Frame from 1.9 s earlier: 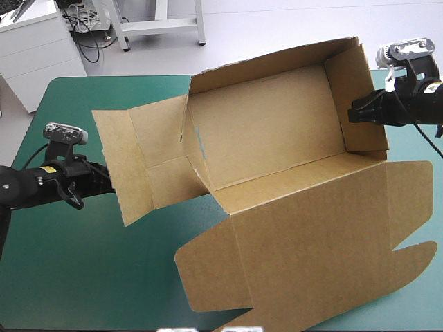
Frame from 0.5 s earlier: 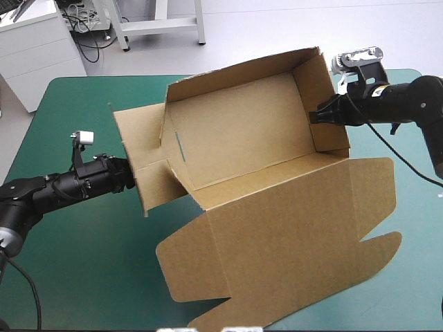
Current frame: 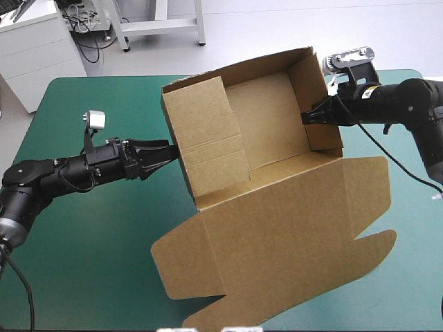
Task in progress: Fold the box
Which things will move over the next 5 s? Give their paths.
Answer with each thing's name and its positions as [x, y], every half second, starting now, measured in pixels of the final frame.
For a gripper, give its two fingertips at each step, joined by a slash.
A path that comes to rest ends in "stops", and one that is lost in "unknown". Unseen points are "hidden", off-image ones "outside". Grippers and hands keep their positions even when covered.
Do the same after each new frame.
brown cardboard box: [269, 185] [264, 182] [257, 176] [250, 171] [250, 166] [256, 162] [253, 165] [259, 205] [257, 217] [255, 227] [252, 231]
left gripper: [179, 148]/[179, 153] [179, 139]/[180, 145] [182, 131]/[183, 137] [185, 124]/[185, 129] [188, 116]/[181, 128] [192, 116]/[180, 125] [190, 117]/[177, 123] [194, 140]/[184, 142] [196, 150]/[187, 151] [197, 160]/[189, 159] [209, 162]/[187, 156]
right gripper: [311, 113]/[320, 115] [310, 109]/[319, 111] [306, 108]/[316, 110] [302, 107]/[312, 110] [304, 107]/[314, 109] [308, 107]/[319, 109] [309, 110]/[320, 112] [309, 136]/[319, 136] [307, 149]/[316, 149] [304, 161]/[312, 161] [294, 172]/[318, 167]

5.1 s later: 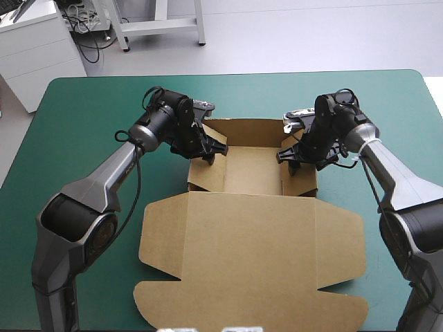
brown cardboard box: [251, 232] [251, 232] [251, 232] [251, 232] [266, 227] [306, 213] [347, 200] [372, 192] [378, 192] stops
left gripper: [211, 163]/[187, 155] [200, 139]/[176, 136] [175, 185]/[154, 178] [149, 231]/[132, 221] [134, 260]/[117, 248] [134, 259]/[117, 247] [134, 258]/[117, 246] [134, 258]/[116, 246] [135, 258]/[117, 247] [133, 255]/[120, 238] [128, 264]/[119, 239]
right gripper: [292, 173]/[319, 168] [293, 152]/[320, 146] [293, 156]/[320, 151] [292, 159]/[321, 155] [310, 157]/[337, 154] [358, 145]/[378, 144] [406, 133]/[419, 133] [434, 126]/[442, 127] [434, 124]/[442, 127] [405, 121]/[422, 126] [378, 158]/[398, 154]

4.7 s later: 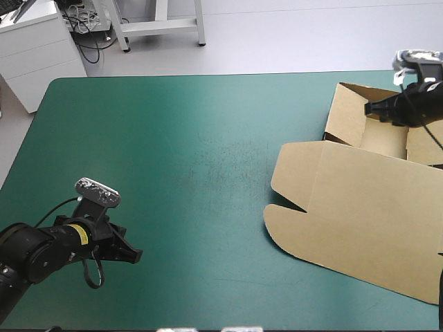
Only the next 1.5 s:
left gripper: [132, 253]/[123, 231] [124, 272]/[116, 244] [116, 291]/[109, 258] [109, 310]/[103, 270]
right gripper: [385, 120]/[407, 125] [372, 186]/[391, 175] [360, 253]/[376, 225] [347, 317]/[361, 274]

